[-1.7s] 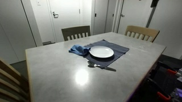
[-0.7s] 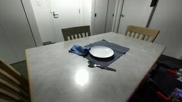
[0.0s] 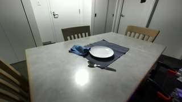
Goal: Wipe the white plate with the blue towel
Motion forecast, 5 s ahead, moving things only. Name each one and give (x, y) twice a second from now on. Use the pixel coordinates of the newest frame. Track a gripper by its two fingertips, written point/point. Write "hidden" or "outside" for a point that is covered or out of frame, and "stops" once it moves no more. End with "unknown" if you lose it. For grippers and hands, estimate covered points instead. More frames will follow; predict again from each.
gripper: (142, 2)/outside (131, 4)/outside (123, 7)/(112, 2) (114, 6)/(104, 2) (103, 8)/(95, 4) (101, 10)/(93, 6) (98, 16)/(92, 16) (92, 21)/(88, 21) (91, 23)/(86, 23) (85, 32)/(79, 33) (83, 38)/(77, 40)

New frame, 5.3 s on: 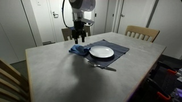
blue towel: (80, 50) (80, 50) (80, 50) (80, 50) (79, 50) (79, 50) (80, 50) (81, 48) (84, 46) (83, 47) (84, 48)
gripper: (83, 42)/(77, 44) (84, 46)/(78, 48) (84, 47)/(78, 49) (83, 47)/(77, 50) (81, 49)/(76, 50) (80, 50)/(79, 50) (81, 50)/(80, 50) (82, 45)/(81, 45) (85, 42)/(84, 42) (84, 45)/(83, 46) (85, 45)/(85, 45)

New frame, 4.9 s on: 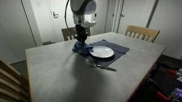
blue towel: (82, 48) (88, 49) (94, 50) (97, 51) (99, 52) (103, 54) (105, 55) (104, 53) (99, 51) (94, 50) (98, 54)
gripper: (84, 46)/(83, 46) (91, 42)/(91, 43) (98, 48)/(98, 48) (98, 52)/(98, 52) (99, 53)/(99, 53) (104, 55)/(104, 55) (107, 56)/(106, 56) (106, 54)/(105, 54) (101, 51)/(100, 51) (96, 51)/(95, 52) (99, 55)/(98, 55)

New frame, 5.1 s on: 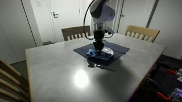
blue towel: (99, 54) (104, 56) (102, 55) (98, 53) (101, 56) (103, 55) (104, 53) (104, 51) (100, 50) (101, 52) (102, 51)
gripper: (100, 55)/(100, 55) (105, 56)/(105, 56) (104, 55)/(103, 55) (98, 53)/(97, 53) (100, 55)/(99, 55) (104, 56)/(103, 56) (108, 54)/(107, 54) (106, 51)/(105, 51) (101, 50)/(100, 50) (105, 53)/(105, 53) (105, 52)/(104, 52)

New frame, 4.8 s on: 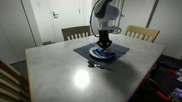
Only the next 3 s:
blue towel: (104, 53) (100, 47) (95, 41) (87, 36) (81, 42) (78, 48) (77, 50)
gripper: (106, 53)/(105, 53) (104, 49)/(103, 49) (97, 39)/(96, 39) (89, 32)/(88, 32) (83, 39)/(82, 39) (80, 46)/(79, 46) (80, 48)/(78, 49)

